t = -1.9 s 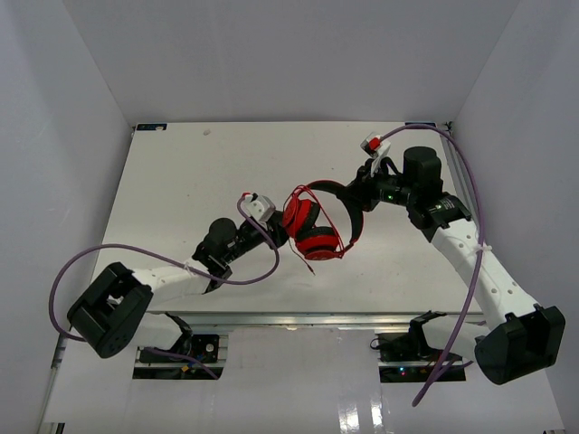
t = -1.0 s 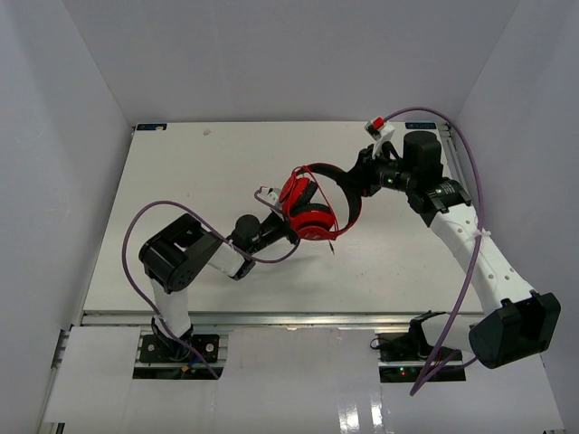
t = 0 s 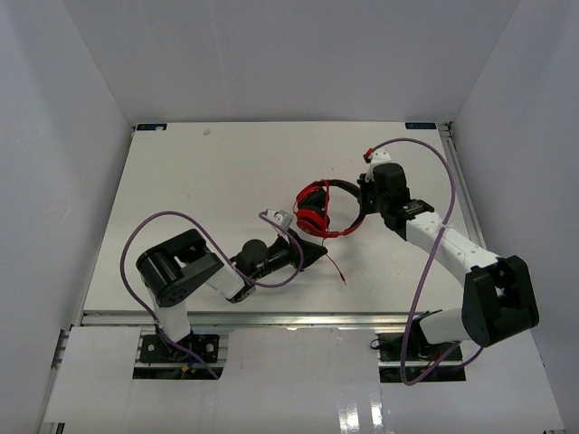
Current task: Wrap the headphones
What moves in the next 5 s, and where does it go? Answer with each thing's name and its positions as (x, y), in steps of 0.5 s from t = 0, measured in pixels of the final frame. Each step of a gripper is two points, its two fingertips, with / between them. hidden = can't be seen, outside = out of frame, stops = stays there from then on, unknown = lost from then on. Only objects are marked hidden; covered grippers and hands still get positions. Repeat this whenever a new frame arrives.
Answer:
red and black headphones: (328, 209) (326, 216) stops
robot's left gripper: (327, 249)/(327, 249) (326, 254)/(326, 254) (321, 257)/(321, 257) (306, 266)/(317, 268) (292, 255)/(306, 260) (261, 248)/(279, 254) (255, 253)/(273, 259) (253, 253)/(271, 260) stops
robot's right gripper: (360, 198)/(362, 197) (357, 205)/(359, 204) (355, 213)/(357, 213) (351, 210)/(353, 210) (342, 205)/(368, 198) (331, 274)/(331, 252) (329, 274)/(332, 263) (332, 265)/(332, 265) (327, 217)/(327, 216) (327, 252)/(329, 239) (333, 270)/(338, 256)

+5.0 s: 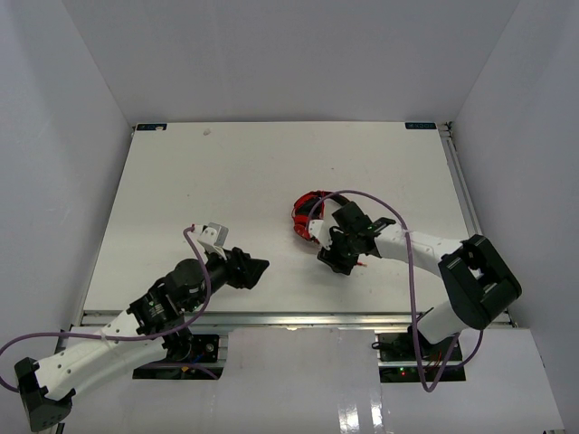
robot's right gripper: (334, 270)/(338, 256) (330, 256)/(331, 255) (334, 240)/(334, 239) (333, 236)/(333, 234) (333, 234)/(333, 229) (333, 233)/(333, 224) (332, 235)/(332, 222) (334, 236)/(335, 217) (336, 226)/(339, 206) (331, 226)/(334, 207) (350, 197)/(374, 178)

